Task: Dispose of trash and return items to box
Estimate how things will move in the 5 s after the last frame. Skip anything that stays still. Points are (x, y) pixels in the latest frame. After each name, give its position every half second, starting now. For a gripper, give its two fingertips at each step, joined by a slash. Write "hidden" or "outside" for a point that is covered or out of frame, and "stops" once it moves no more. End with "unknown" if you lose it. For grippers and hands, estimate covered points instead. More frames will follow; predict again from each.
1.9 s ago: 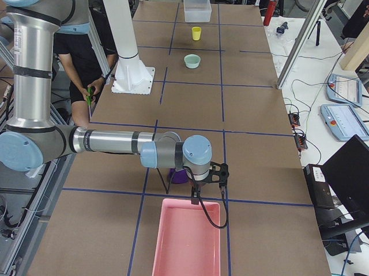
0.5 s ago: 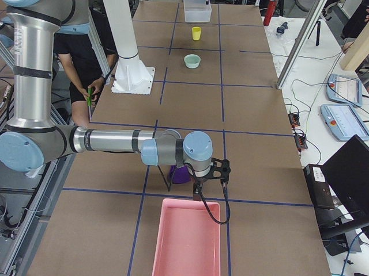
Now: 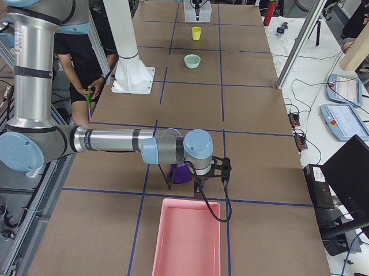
yellow cup: (197, 33) (197, 33) (197, 33) (197, 32) (197, 28) (198, 26) hidden hidden hidden hidden hidden
purple cloth: (182, 168) (182, 168) (182, 168) (182, 168) (182, 168) (182, 168) (182, 168) (182, 168) (183, 168) (184, 167) (190, 160)
robot's left gripper: (196, 19)/(197, 23) (194, 26)/(195, 30) (194, 30)/(194, 35) (194, 34)/(194, 34) (196, 28)/(196, 28) (206, 13)/(206, 13) outside outside outside outside outside
robot's right gripper: (202, 174)/(200, 195) (203, 172)/(201, 193) (204, 172)/(202, 193) (203, 171)/(201, 192) (204, 161)/(203, 180) (200, 152)/(199, 170) (195, 145)/(193, 161) (185, 149)/(184, 164) (181, 156)/(180, 167) (182, 161)/(182, 162) (188, 152)/(188, 153)

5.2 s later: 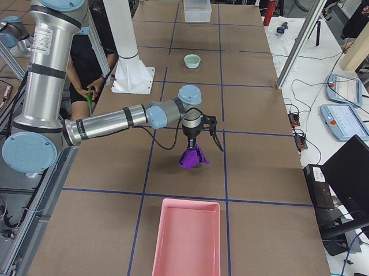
yellow cup: hidden hidden (198, 5) (198, 7) (198, 11) (198, 13) (198, 13) (198, 13) (198, 13) hidden hidden
purple cloth: (193, 157) (202, 158) (211, 158) (211, 174) (204, 201) (198, 217) (193, 227) (189, 235) stops
robot's left gripper: outside outside (199, 3)/(199, 3) (198, 8)/(198, 9) (199, 9)/(198, 11) (207, 4)/(204, 8) outside/(214, 3) outside (218, 5)/(217, 10) (212, 18)/(212, 22) (202, 34)/(203, 38)
robot's right gripper: (193, 148)/(193, 149) (216, 132)/(216, 133) (218, 139)/(218, 140) (213, 157)/(214, 157) (206, 188)/(206, 189) (194, 217)/(194, 218) (186, 217)/(186, 229) (192, 192)/(194, 216) (198, 168)/(198, 189) (205, 161)/(204, 181) (206, 162)/(206, 183)

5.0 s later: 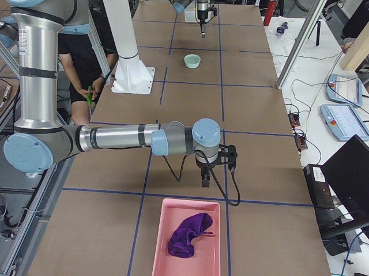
pale green bowl: (192, 61) (192, 61) (192, 61) (192, 61) (198, 52) (207, 37) (214, 18) hidden hidden hidden hidden
robot's left gripper: (202, 35)/(203, 39) (192, 49)/(193, 55) (189, 56)/(190, 62) (189, 59)/(190, 61) (195, 53)/(195, 53) (208, 34)/(208, 34) (215, 15)/(215, 15) outside outside outside outside

